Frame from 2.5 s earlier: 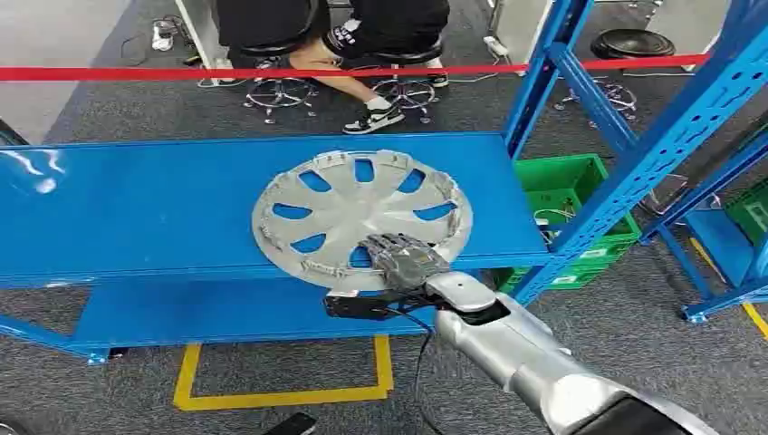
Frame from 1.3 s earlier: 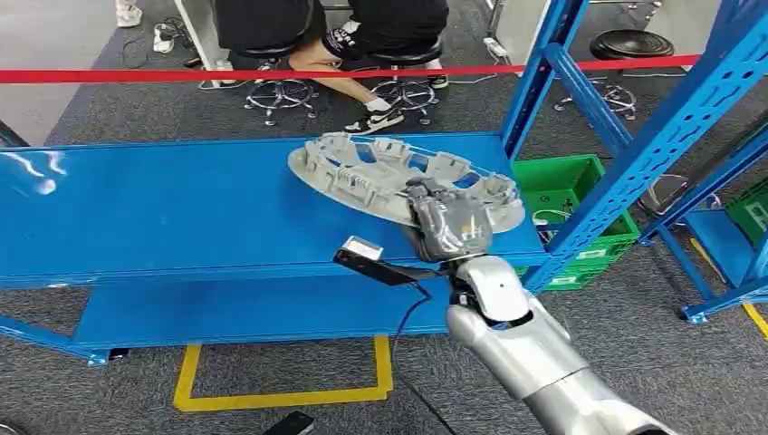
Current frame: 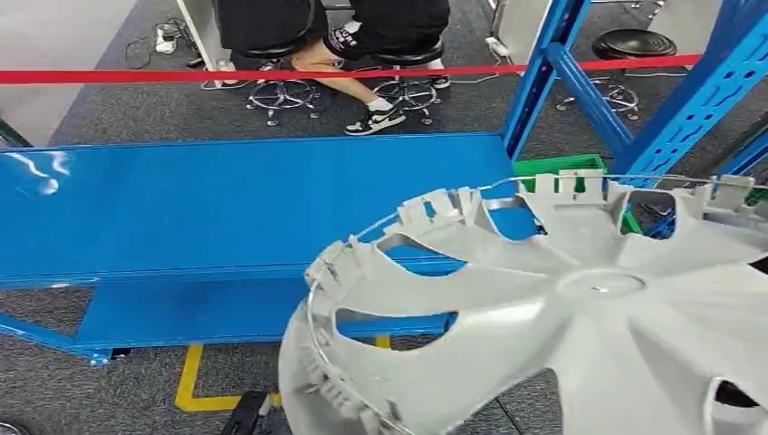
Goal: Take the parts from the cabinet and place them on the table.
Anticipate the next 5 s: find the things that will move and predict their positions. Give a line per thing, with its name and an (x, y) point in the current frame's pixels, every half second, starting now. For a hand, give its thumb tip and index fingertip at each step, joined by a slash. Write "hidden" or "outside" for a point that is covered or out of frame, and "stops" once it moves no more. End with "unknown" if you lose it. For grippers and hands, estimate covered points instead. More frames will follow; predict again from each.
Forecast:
silver plastic hubcap: (596, 310) (609, 316) (621, 323) (630, 328) (626, 330) (621, 332) (616, 332) (611, 330) (612, 328) (625, 337) (666, 359)

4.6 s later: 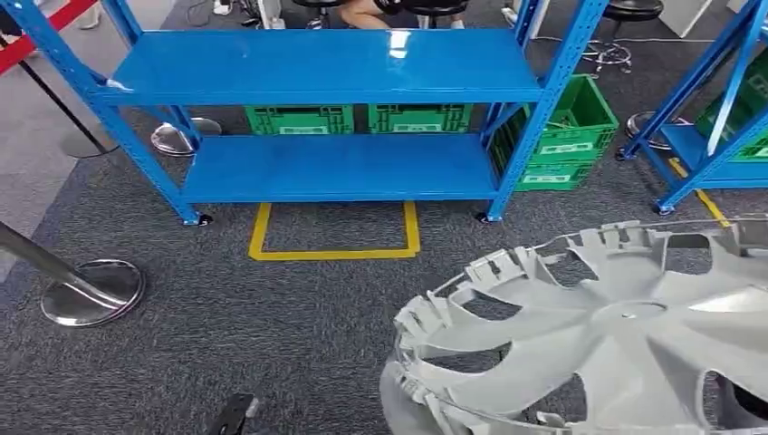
silver plastic hubcap: (628, 339) (676, 364) (724, 389) (761, 414) (753, 427) (748, 416) (741, 400) (738, 394) (740, 394) (740, 394) (750, 410)

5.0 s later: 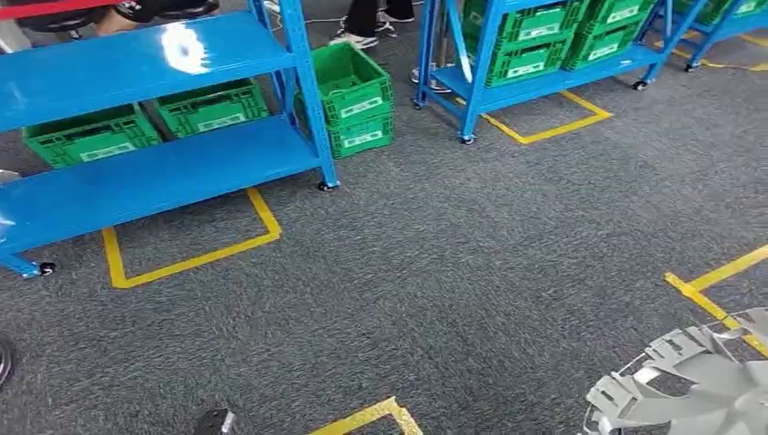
silver plastic hubcap: (750, 410) (749, 412) (745, 421) (737, 419) (738, 424) (739, 429) (735, 428) (733, 421) (731, 399) (744, 370) (760, 340)

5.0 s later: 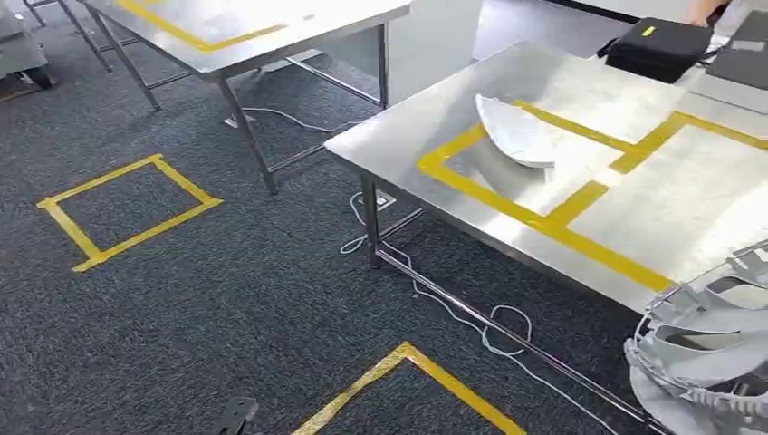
silver plastic hubcap: (760, 340) (761, 377) (760, 393) (757, 390) (720, 368) (630, 299) (540, 230) (522, 206) (598, 203) (692, 203) (725, 204)
right robot hand: outside outside outside outside outside outside (578, 159)/(582, 118) (608, 164)/(612, 120) (698, 180)/(708, 141) outside outside

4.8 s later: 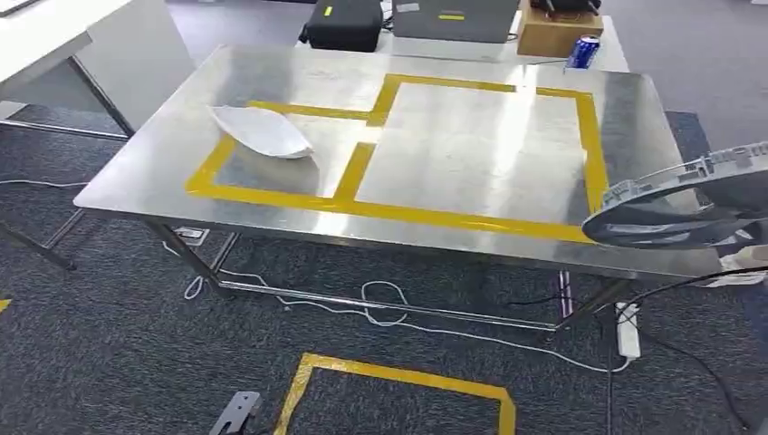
silver plastic hubcap: (725, 199) (725, 210) (727, 222) (730, 233) (731, 236) (728, 238) (700, 221) (595, 208) (442, 279) (358, 310) (422, 245)
right robot hand: outside outside outside outside outside outside outside (674, 144)/(668, 102) (458, 200)/(441, 165) (360, 217)/(340, 186) (476, 171)/(461, 136)
standing person's hand: outside outside outside (746, 69)/(708, 95) (664, 14)/(658, 37) (678, 37)/(670, 64) (708, 14)/(696, 40) outside outside (746, 59)/(732, 82) outside

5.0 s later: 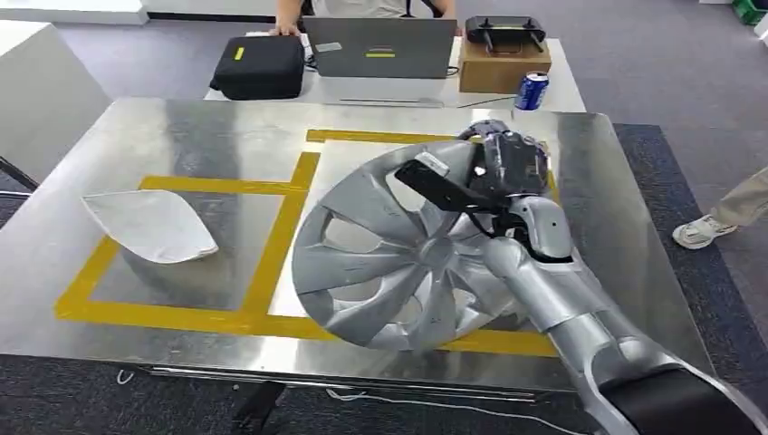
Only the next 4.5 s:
silver plastic hubcap: (422, 245) (516, 195) (447, 175) (416, 171) (393, 184) (362, 195) (398, 197) (425, 199) (432, 207) (431, 205)
right robot hand: (476, 171)/(461, 136) (547, 138)/(541, 91) (423, 174)/(394, 127) (372, 193)/(335, 156) (378, 217)/(351, 195) (391, 238)/(378, 218) (416, 238)/(404, 217) (436, 238)/(426, 216) (449, 242)/(444, 219) (448, 237)/(437, 204)

